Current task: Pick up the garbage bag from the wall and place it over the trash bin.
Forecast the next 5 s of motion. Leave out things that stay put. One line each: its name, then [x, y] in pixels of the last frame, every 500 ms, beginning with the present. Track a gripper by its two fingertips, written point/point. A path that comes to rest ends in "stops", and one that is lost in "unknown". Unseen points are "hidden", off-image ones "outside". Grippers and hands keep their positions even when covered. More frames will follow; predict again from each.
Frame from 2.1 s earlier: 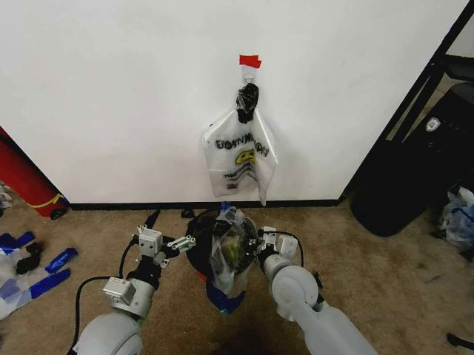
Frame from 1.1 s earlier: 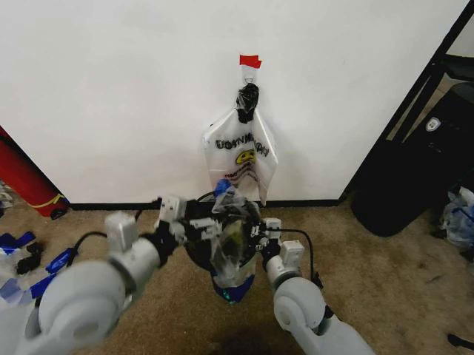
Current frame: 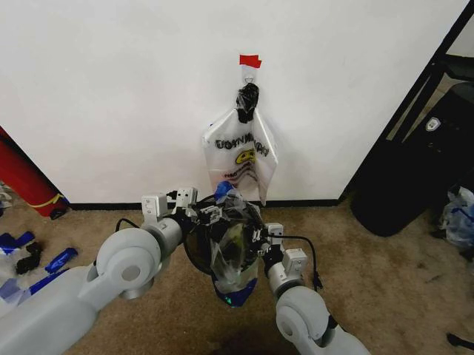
clear plastic bag with blue handles: [235, 244] [236, 243] [232, 240] [227, 237] [228, 234] [244, 230] [261, 223] [267, 217] stops
black trash bin with red base: [223, 236] [224, 234] [223, 234] [223, 231] [227, 228] [243, 223] [261, 216] [267, 212] [265, 212] stops
robot's left gripper: [203, 201]/[223, 202] [217, 199]/[221, 199] [215, 190]/[216, 190] [187, 186]/[187, 186] [186, 191]/[187, 191] [181, 190]/[197, 192] [206, 221]/[236, 222] [227, 238]/[256, 241] [227, 239]/[248, 239] [235, 240]/[240, 240] [233, 235]/[234, 235]
robot's right gripper: [254, 220]/[254, 220] [255, 219]/[255, 219] [254, 219]/[254, 219] [253, 218]/[253, 218] [259, 215]/[259, 215] [270, 218]/[270, 218] [296, 213]/[296, 213] [296, 212]/[296, 212] [292, 211]/[292, 211] [292, 212]/[291, 212] [294, 214]/[294, 214]

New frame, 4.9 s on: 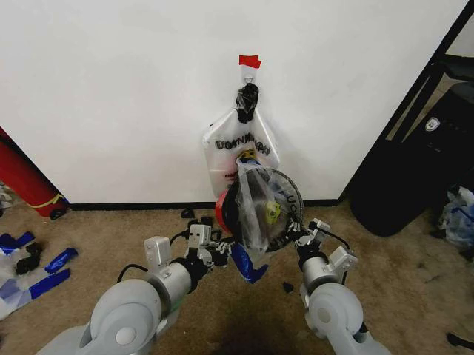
black trash bin with red base: [260, 210] [267, 220] [270, 213] [269, 212] [264, 216] [270, 217] [265, 219] [265, 219] [267, 218] stops
robot's left gripper: [234, 236]/[235, 236] [231, 230]/[231, 230] [214, 230]/[214, 230] [211, 230]/[211, 230] [208, 229]/[211, 229] [203, 225]/[222, 228] [209, 220]/[240, 229] [227, 213]/[256, 223] [244, 216]/[256, 221] [268, 227]/[268, 227] [275, 222]/[275, 222]
robot's right gripper: [292, 214]/[291, 214] [297, 217]/[297, 217] [299, 215]/[299, 215] [293, 215]/[293, 215] [293, 218]/[293, 218] [301, 219]/[301, 219] [298, 217]/[298, 217] [295, 216]/[295, 216] [296, 215]/[296, 215] [303, 214]/[303, 214] [303, 212]/[303, 212]

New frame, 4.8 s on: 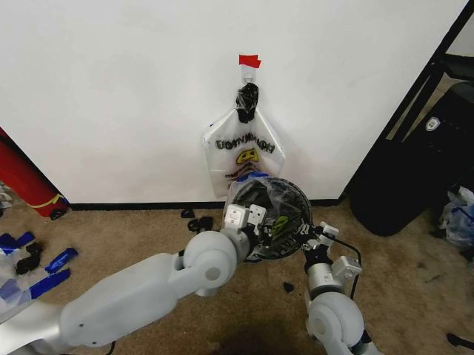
clear plastic bag with blue handles: [267, 217] [267, 217] [265, 217] [263, 219] [261, 220] [260, 222] [259, 224] [258, 224] [255, 228] [245, 241] [238, 248]
black trash bin with red base: [271, 218] [270, 217] [269, 217] [268, 219] [267, 220] [266, 222] [265, 224] [264, 224] [261, 227] [252, 237] [244, 243]
robot's left gripper: [271, 226]/[271, 226] [276, 215]/[277, 215] [268, 212]/[268, 212] [269, 212]/[269, 212] [266, 214]/[266, 214] [267, 218]/[267, 218] [267, 219]/[267, 219] [267, 230]/[267, 230] [273, 220]/[273, 220] [270, 208]/[271, 208] [167, 193]/[167, 193]
robot's right gripper: [303, 213]/[303, 213] [303, 212]/[302, 212] [301, 212]/[301, 211] [300, 212]/[300, 212] [299, 214]/[299, 214] [294, 219]/[294, 219] [296, 219]/[296, 219] [296, 216]/[296, 216] [295, 221]/[295, 221] [290, 228]/[290, 228] [274, 237]/[274, 237]

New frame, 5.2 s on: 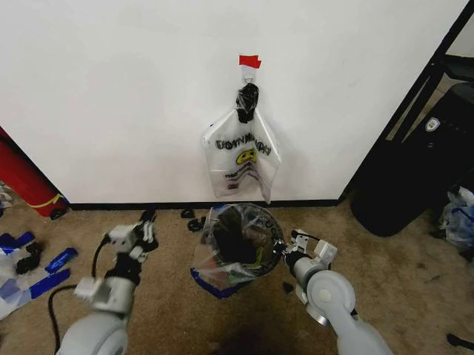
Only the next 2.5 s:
clear plastic bag with blue handles: [236, 250] [232, 255] [227, 255] [224, 253] stops
black trash bin with red base: [241, 245] [235, 249] [230, 248] stops
robot's left gripper: [149, 206]/[149, 206] [113, 216]/[131, 214] [110, 221]/[147, 217] [113, 220]/[150, 216] [130, 222]/[170, 223] [133, 229]/[173, 230]
robot's right gripper: [272, 238]/[272, 238] [269, 242]/[267, 241] [276, 241]/[261, 238] [292, 210]/[266, 210] [367, 227]/[330, 226] [380, 221]/[339, 219]

